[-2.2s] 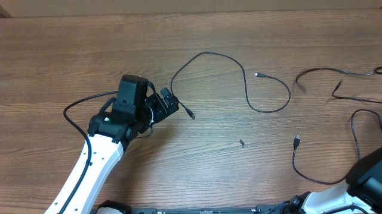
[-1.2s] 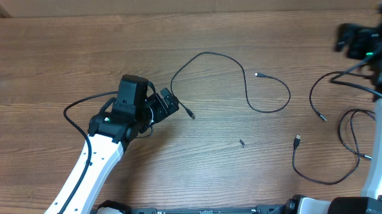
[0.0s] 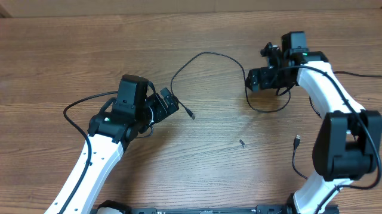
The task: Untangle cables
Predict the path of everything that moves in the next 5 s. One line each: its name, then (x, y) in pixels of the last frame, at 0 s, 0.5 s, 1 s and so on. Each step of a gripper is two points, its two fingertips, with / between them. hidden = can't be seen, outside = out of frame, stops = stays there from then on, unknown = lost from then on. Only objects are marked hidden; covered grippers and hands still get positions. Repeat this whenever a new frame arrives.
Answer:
robot's right gripper: (248, 84)/(270, 81) (238, 90)/(252, 86) (241, 90)/(251, 87) (246, 88)/(246, 88) (240, 72)/(240, 72) (235, 50)/(252, 43) (237, 70)/(245, 66) (241, 72)/(241, 72) (242, 66)/(242, 66) (250, 27)/(250, 27) (247, 39)/(249, 37)

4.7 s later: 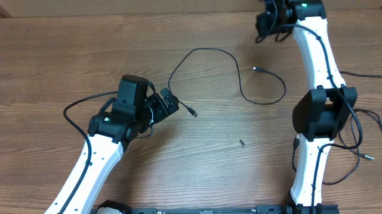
thin black USB cable: (227, 79) (227, 79) (228, 79) (233, 76) (266, 64) (324, 63) (346, 61) stops
robot's right gripper: (258, 29)/(259, 29) (234, 51)/(236, 50) (224, 64)/(224, 64) (228, 57)/(228, 57) (299, 49)/(299, 49) outside (364, 55)/(378, 62) (299, 24)/(331, 25) (219, 69)/(247, 61) (216, 70)/(245, 63) (216, 70)/(245, 63)

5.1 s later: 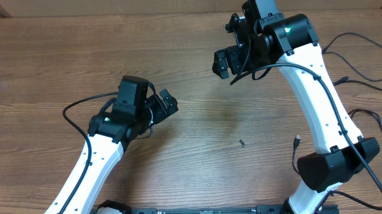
robot's left gripper: (152, 117)/(176, 101) (131, 96)/(156, 86) (93, 106)/(125, 104) (104, 123)/(136, 122) (108, 125)/(140, 126) stops
robot's right gripper: (216, 70)/(245, 63) (216, 71)/(245, 63) (216, 70)/(245, 63) (216, 70)/(245, 63) (216, 70)/(245, 63) (216, 70)/(245, 63) (215, 66)/(244, 58) (214, 71)/(242, 60) (234, 101)/(261, 88) (255, 118)/(284, 109) (260, 126)/(288, 119)

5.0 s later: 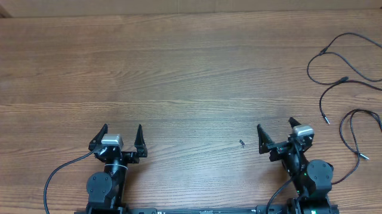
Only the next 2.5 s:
robot's right gripper: (260, 126)/(288, 119) (268, 123)/(298, 117) stops

